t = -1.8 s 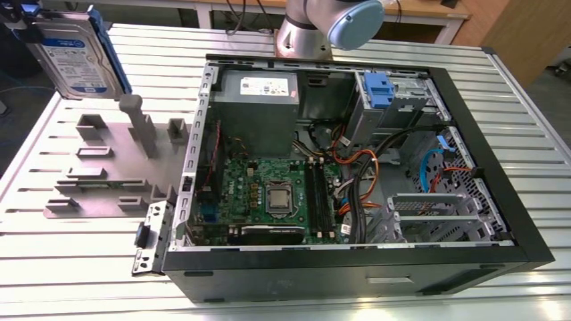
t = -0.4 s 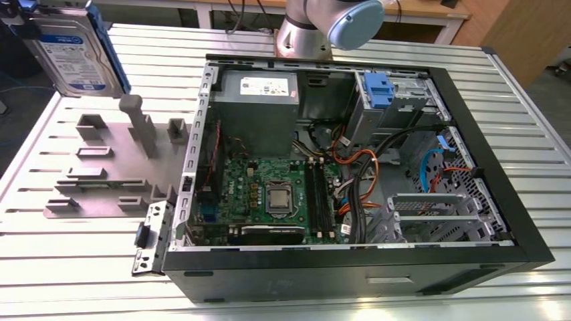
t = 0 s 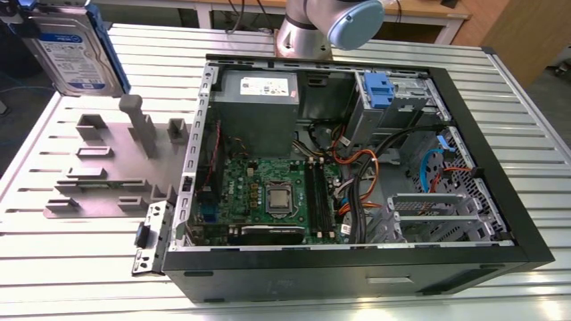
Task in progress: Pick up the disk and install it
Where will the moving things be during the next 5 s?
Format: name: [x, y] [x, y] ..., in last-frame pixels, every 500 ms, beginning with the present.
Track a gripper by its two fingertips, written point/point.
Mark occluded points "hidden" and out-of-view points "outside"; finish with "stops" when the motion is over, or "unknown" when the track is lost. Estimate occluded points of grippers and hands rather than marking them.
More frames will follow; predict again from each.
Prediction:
hard disk in blue caddy: [75, 52] [74, 50] [74, 49] [73, 48] [72, 47] [72, 46] [71, 45] [70, 45] stops
gripper: [44, 26]/[36, 37] [43, 25]/[35, 36] [42, 24]/[34, 35] [41, 22]/[33, 33] [40, 20]/[32, 31] [40, 19]/[31, 30] [39, 18]/[30, 29] [38, 16]/[29, 27] [37, 15]/[28, 26] stops

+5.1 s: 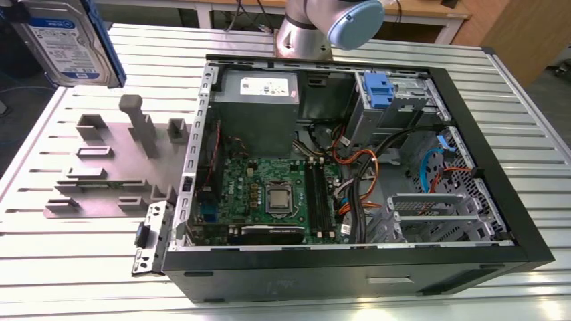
hard disk in blue caddy: [68, 41] [68, 40] [67, 39] [67, 38] [66, 37] [66, 36] [65, 35] [64, 34] stops
gripper: [35, 12]/[26, 23] [34, 10]/[25, 21] [34, 9]/[24, 20] [33, 7]/[23, 18] [32, 6]/[23, 17] [31, 5]/[22, 16] [30, 3]/[20, 14] [29, 1]/[19, 12] outside/[18, 10] stops

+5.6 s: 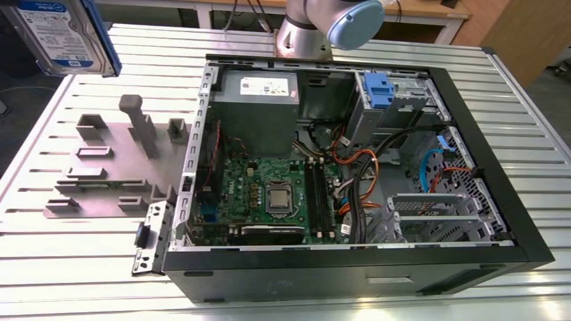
hard disk in blue caddy: [62, 29] [61, 28] [60, 27] [60, 26] [59, 25] [59, 24] [58, 22] [57, 21] stops
gripper: outside/[15, 5] outside/[14, 4] outside/[13, 3] outside/[12, 1] outside outside outside outside outside outside outside

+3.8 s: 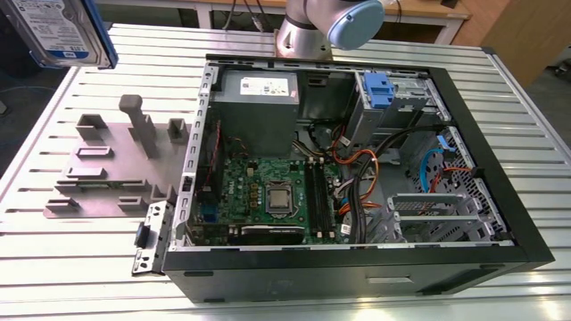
hard disk in blue caddy: [57, 21] [56, 19] [56, 18] [55, 16] [54, 15] [54, 14] [53, 12] stops

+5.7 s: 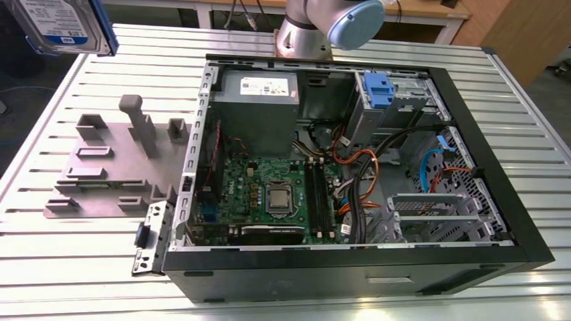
hard disk in blue caddy: [57, 9] [59, 9] [61, 9] [62, 9] [64, 9] [65, 9] [67, 9] [69, 9] stops

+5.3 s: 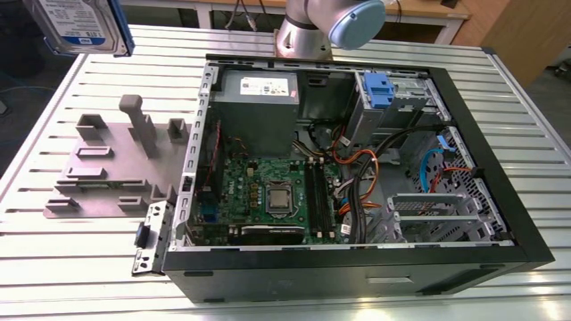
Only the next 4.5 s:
hard disk in blue caddy: [74, 9] [75, 9] [77, 9] [78, 9] [79, 9] [80, 10] [81, 10] stops

